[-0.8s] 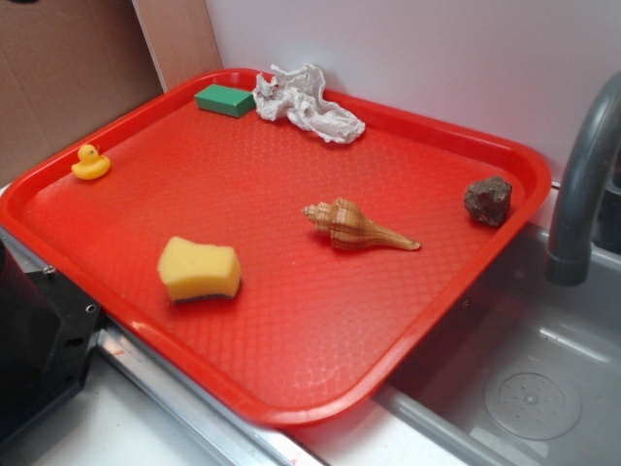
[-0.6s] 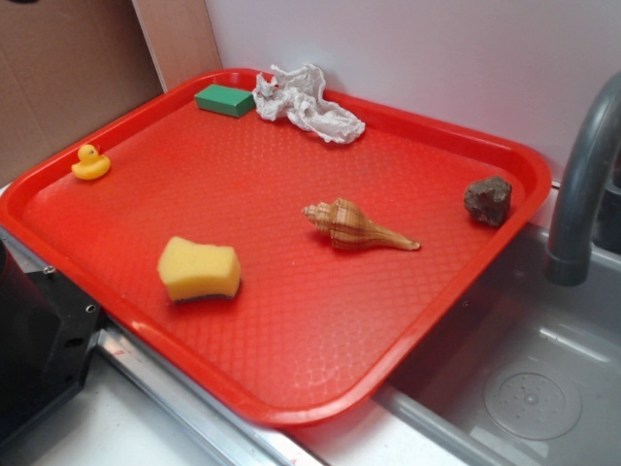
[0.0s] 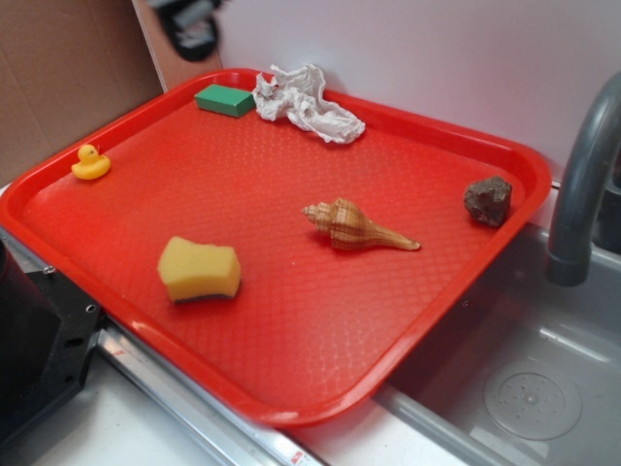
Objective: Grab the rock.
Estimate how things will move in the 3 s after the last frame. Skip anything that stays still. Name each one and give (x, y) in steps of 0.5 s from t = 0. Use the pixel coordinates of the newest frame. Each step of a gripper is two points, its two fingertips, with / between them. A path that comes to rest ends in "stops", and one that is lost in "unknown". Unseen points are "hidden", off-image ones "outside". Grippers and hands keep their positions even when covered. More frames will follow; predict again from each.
robot's right gripper: (176, 24)/(205, 61) (365, 97)/(375, 144) (369, 98)/(379, 144) (441, 153)/(445, 203) (489, 180)/(492, 229) (499, 194)/(500, 234) (378, 153)/(392, 187)

